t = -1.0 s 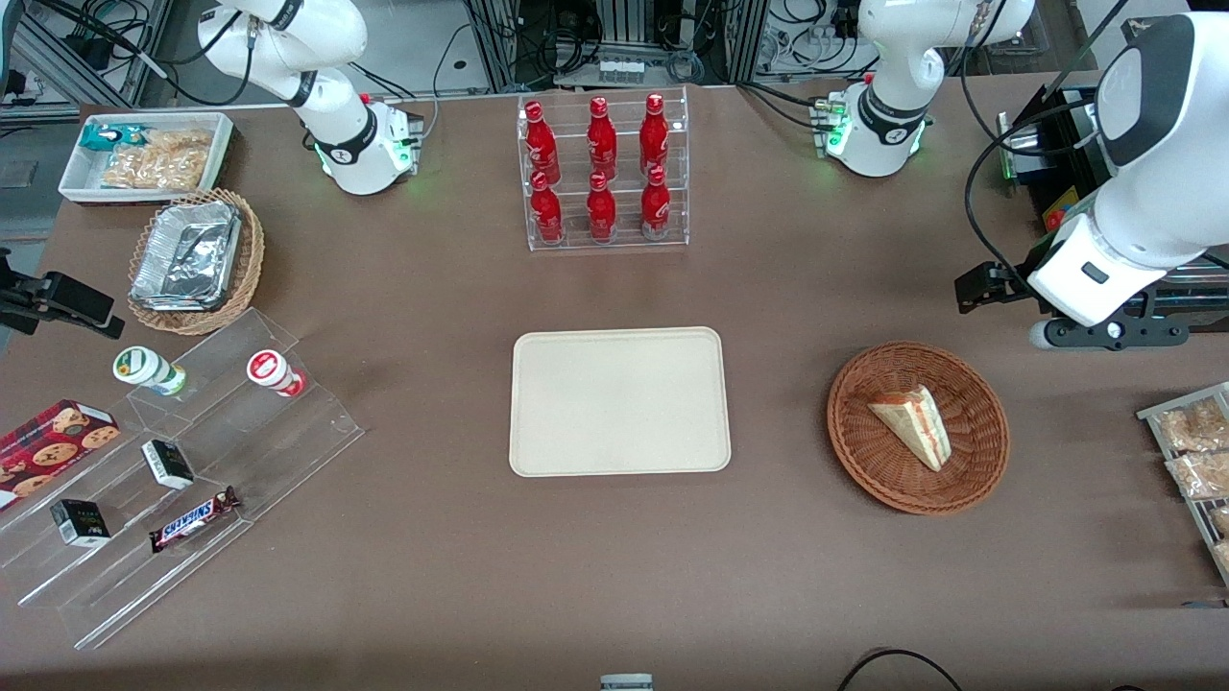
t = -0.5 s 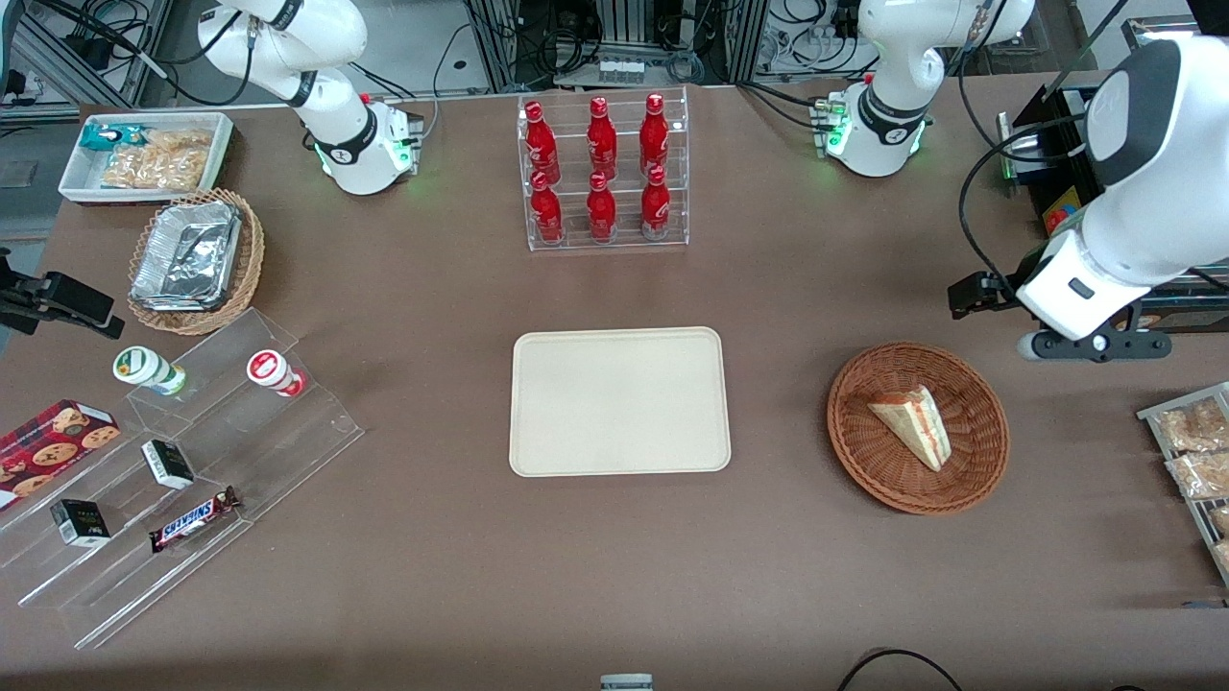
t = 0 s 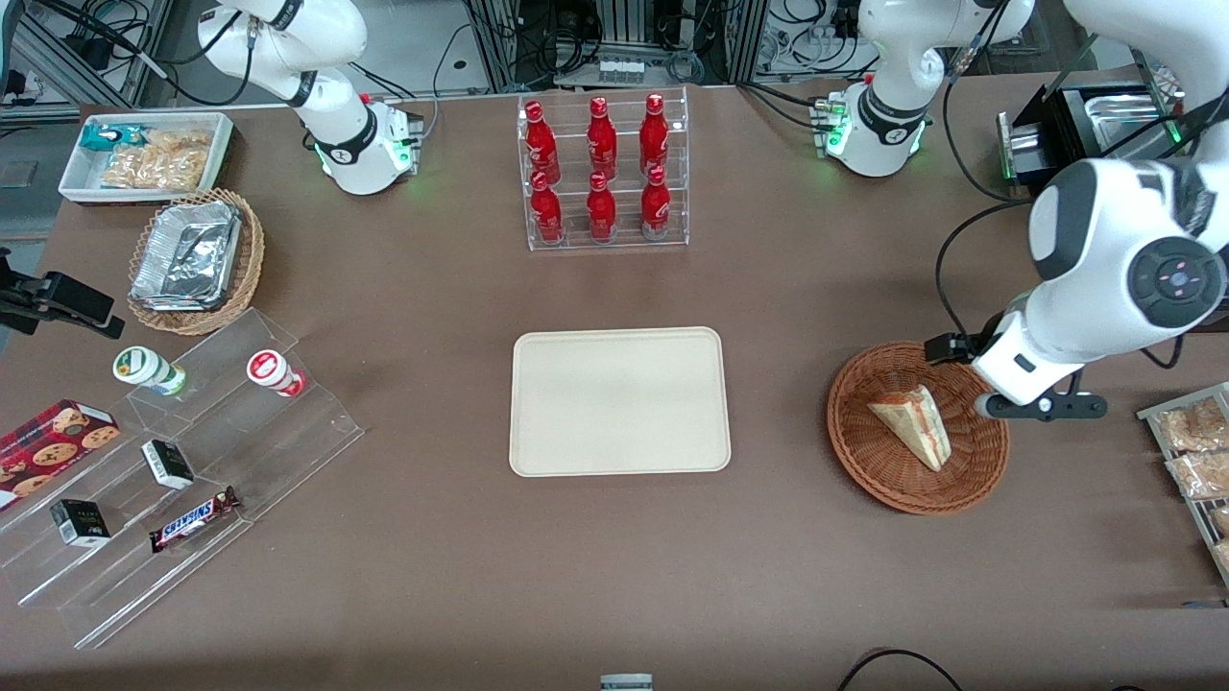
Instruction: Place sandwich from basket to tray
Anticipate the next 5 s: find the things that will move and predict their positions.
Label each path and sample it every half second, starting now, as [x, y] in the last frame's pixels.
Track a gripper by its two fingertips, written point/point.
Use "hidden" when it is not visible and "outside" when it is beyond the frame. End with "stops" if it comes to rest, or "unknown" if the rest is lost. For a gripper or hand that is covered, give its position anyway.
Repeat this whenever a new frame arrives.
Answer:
wrapped triangular sandwich: [914, 424] [914, 424] [914, 424] [914, 424] [914, 424] [892, 422] [826, 415] [759, 408] [703, 403] [656, 399] [620, 395]
gripper: [935, 360]/[1001, 359] [911, 383]/[968, 377] [905, 400]/[949, 374] [903, 422]/[935, 386] [900, 422]/[924, 391] [909, 411]/[915, 405] [869, 382]/[878, 379] [769, 372]/[778, 371] [694, 373]/[702, 372] [635, 369]/[643, 367] [616, 369]/[624, 368]

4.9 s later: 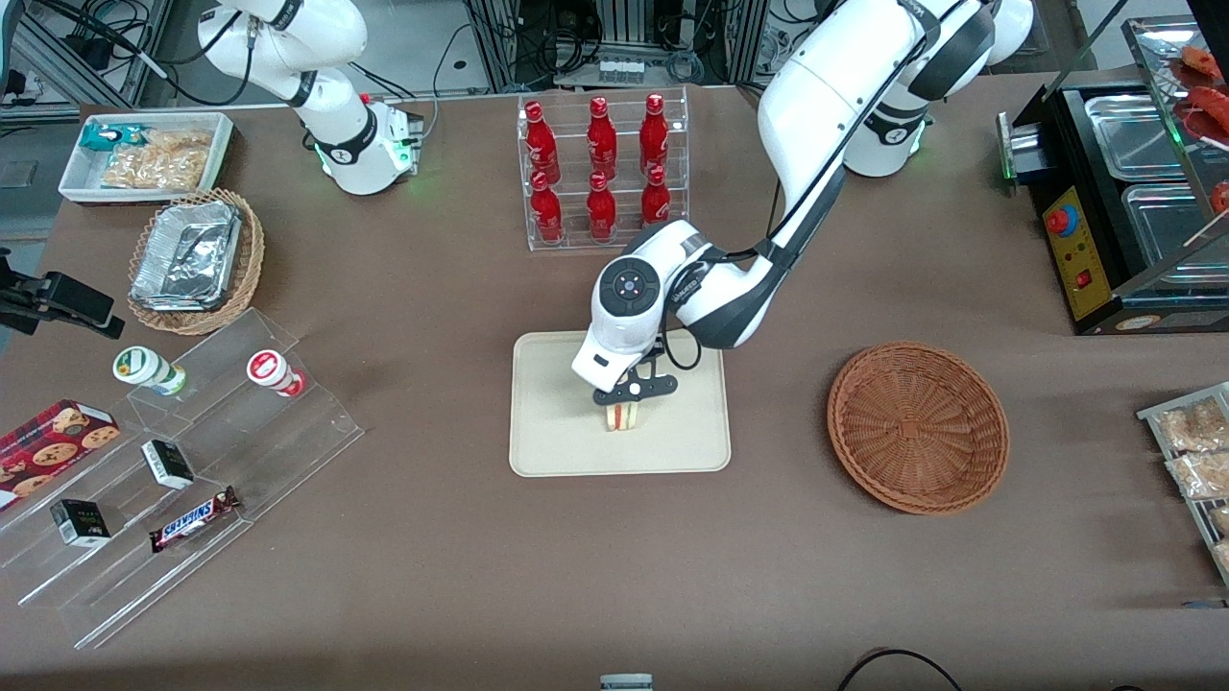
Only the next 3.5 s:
gripper: [616, 368]/[624, 367] [606, 375]/[640, 369] [601, 361]/[657, 351] [654, 351]/[714, 334] [737, 372]/[796, 352] [843, 315]/[910, 308] [971, 282]/[1046, 285] unknown

